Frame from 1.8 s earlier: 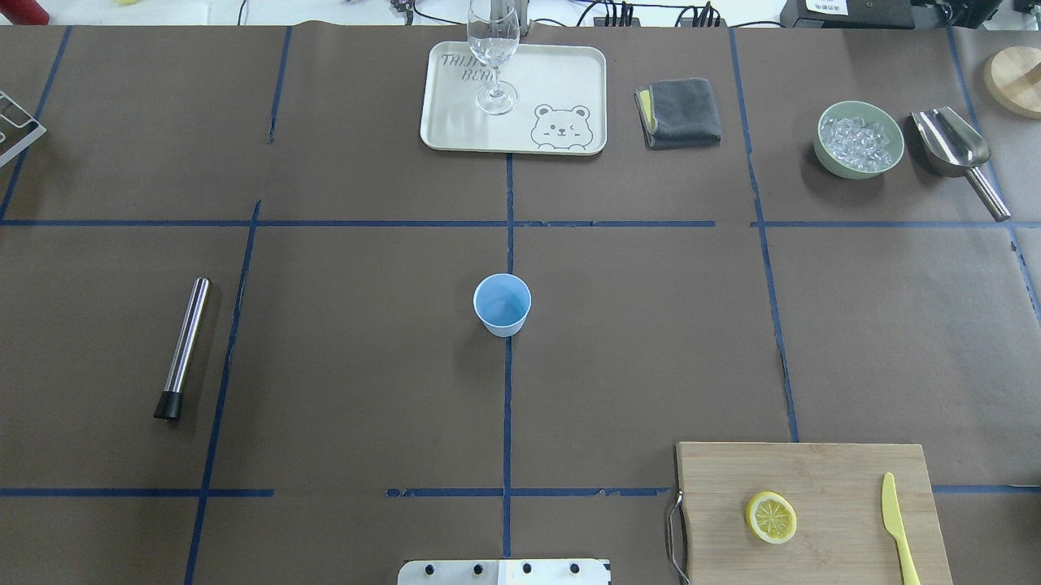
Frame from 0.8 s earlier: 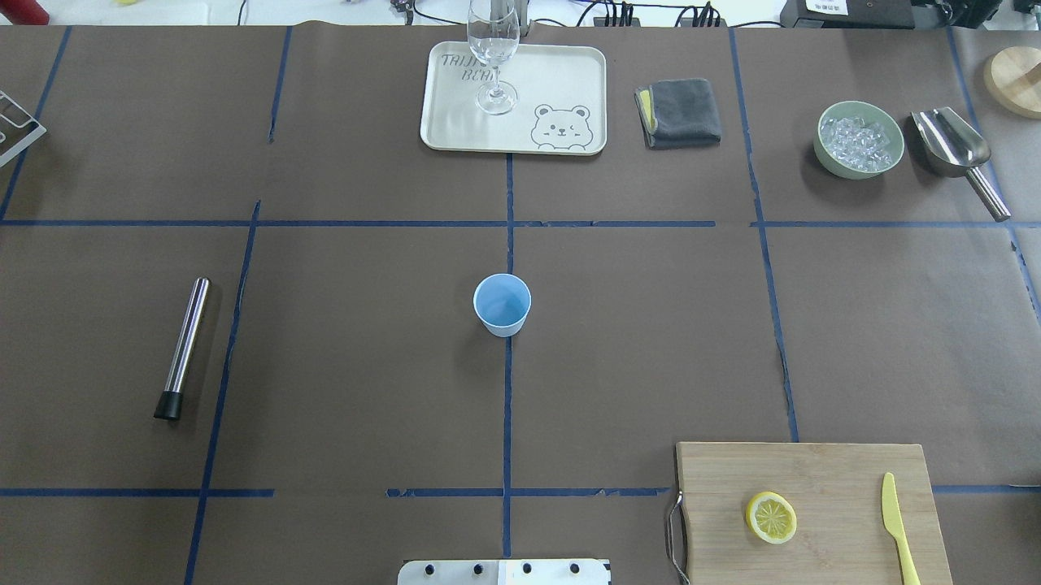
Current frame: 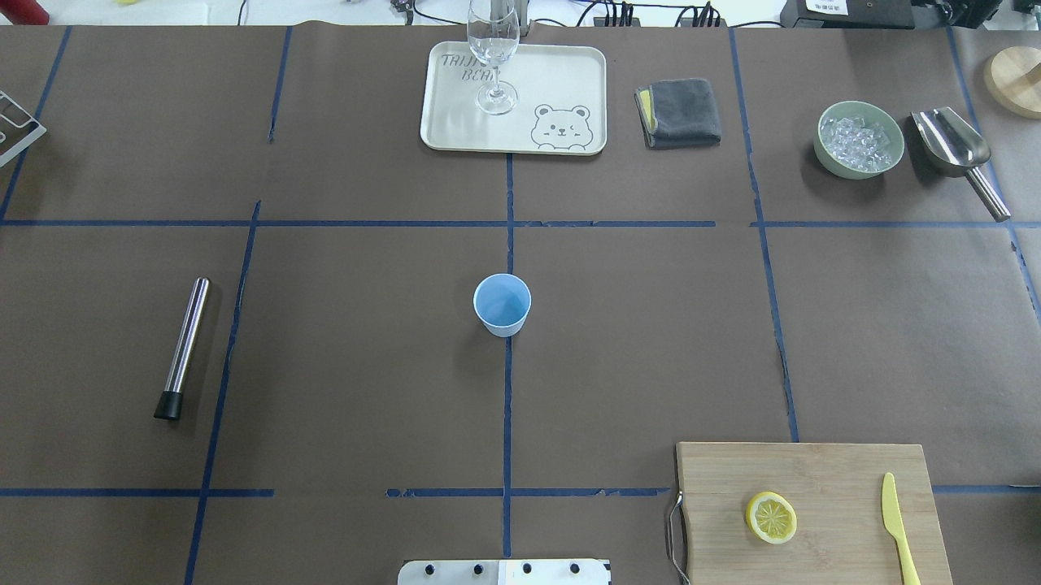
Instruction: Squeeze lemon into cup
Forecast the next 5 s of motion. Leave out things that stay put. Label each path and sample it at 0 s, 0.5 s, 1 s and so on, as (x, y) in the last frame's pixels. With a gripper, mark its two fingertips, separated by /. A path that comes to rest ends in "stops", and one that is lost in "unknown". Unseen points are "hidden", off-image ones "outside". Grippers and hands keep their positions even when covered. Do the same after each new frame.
lemon slice: (773, 518) (773, 518) (773, 518) (773, 518) (773, 518) (773, 518) (773, 518) (773, 518) (773, 518) (763, 511) (751, 501)
lemon slice: (768, 515) (768, 515) (768, 515) (768, 515) (768, 515) (768, 515) (768, 515) (768, 515) (768, 515) (758, 510) (747, 504)
robot's right gripper: outside (918, 278)/(972, 259) (777, 382)/(841, 370) (730, 470)/(795, 459) (743, 504)/(808, 493) (741, 518)/(805, 507) (742, 521)/(803, 509) (745, 520)/(798, 510) (742, 520)/(792, 511) (741, 517)/(784, 509) (732, 508)/(776, 501)

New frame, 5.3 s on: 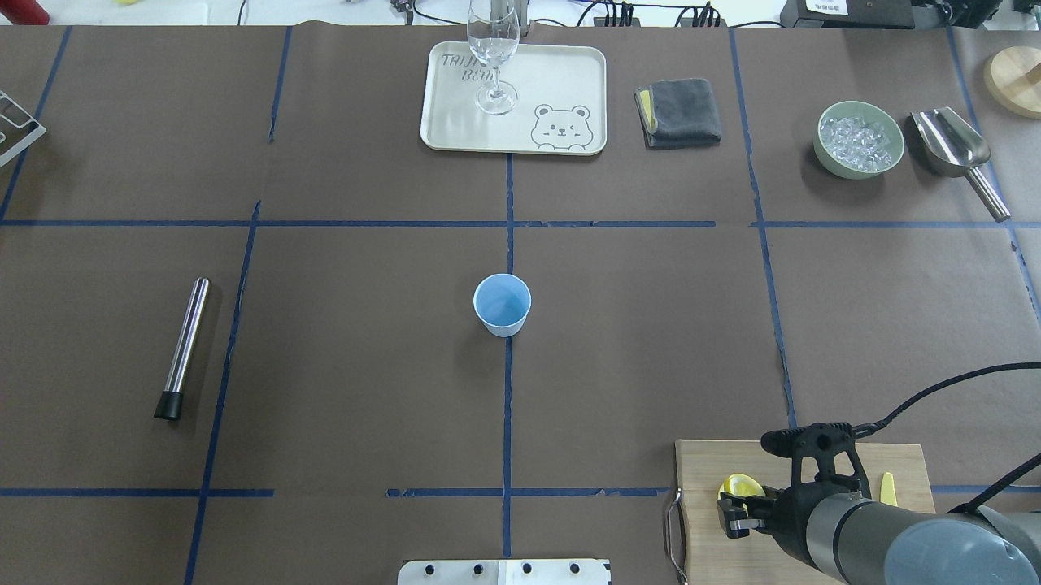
lemon slice: (743, 496) (685, 460) (602, 389) (566, 358) (531, 328) (499, 301) (501, 305) stops
robot's right gripper: (722, 499)/(758, 493) (660, 460)/(695, 457) (580, 372)/(612, 372) (505, 280)/(535, 281) (487, 275)/(515, 276) (485, 296)/(515, 297) (468, 295)/(530, 297) (503, 260)/(570, 256) (671, 188)/(734, 169) (882, 185)/(946, 167) outside

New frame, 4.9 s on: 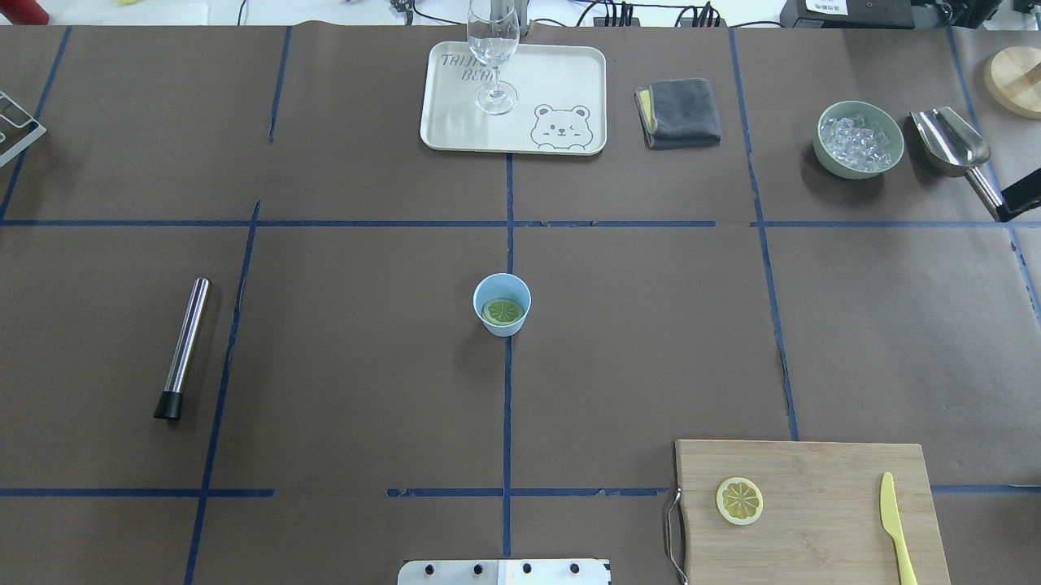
steel muddler with black tip: (184, 348) (184, 348) (184, 348) (184, 348) (184, 348) (184, 348) (181, 349) (198, 326) (237, 277) (277, 227) (350, 165)
robot's left gripper: outside (20, 209)/(70, 235) (92, 267)/(136, 275) (155, 286)/(192, 290) (177, 286)/(214, 290) (179, 290)/(213, 294) (189, 293)/(206, 295) (197, 289)/(214, 292) (234, 232)/(251, 238) (320, 146)/(336, 157) (364, 100)/(380, 113)
robot's right gripper: (1014, 219)/outside outside outside stops

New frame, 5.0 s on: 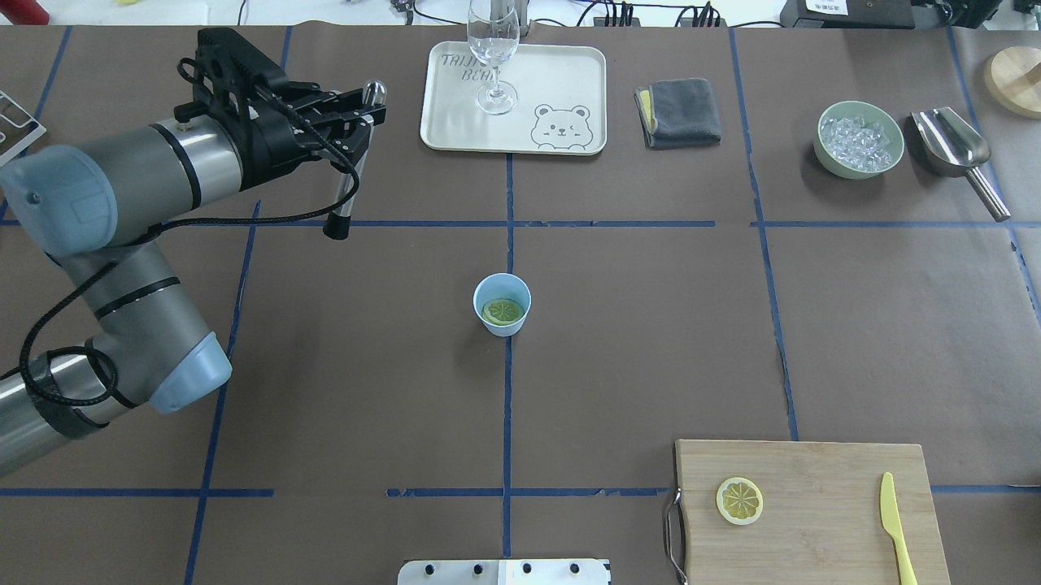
steel muddler with black tip: (355, 161) (410, 164) (472, 200) (508, 225) (513, 250) (511, 269) (515, 236) (510, 205) (472, 196) (411, 213) (305, 239)
robot's left gripper: (367, 100)/(383, 113) (440, 111)/(453, 128) (486, 148)/(497, 169) (529, 188)/(540, 208) (532, 208)/(543, 227) (525, 237)/(536, 255) (536, 214)/(547, 234) (523, 156)/(536, 174) (494, 140)/(509, 155) (441, 161)/(456, 175) (338, 177)/(356, 189)

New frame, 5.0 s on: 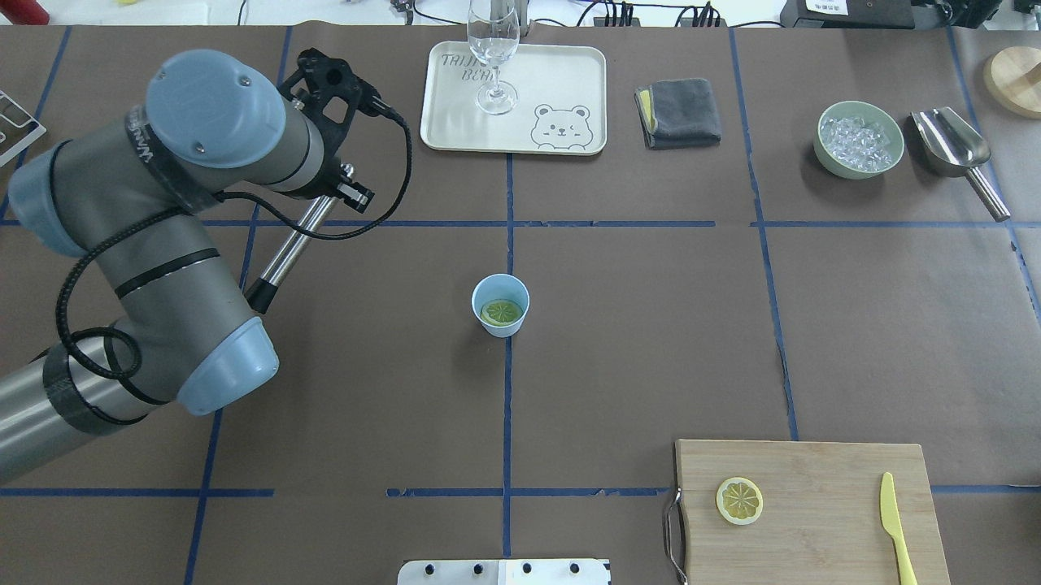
steel muddler with black tip: (299, 240) (232, 288) (194, 311) (187, 317) stops
robot's left gripper: (332, 180)/(350, 191) (247, 225)/(267, 230) (204, 251)/(224, 256) (193, 260)/(212, 264) (192, 262)/(211, 266) (163, 229)/(208, 240) (13, 122)/(79, 154) outside outside outside outside

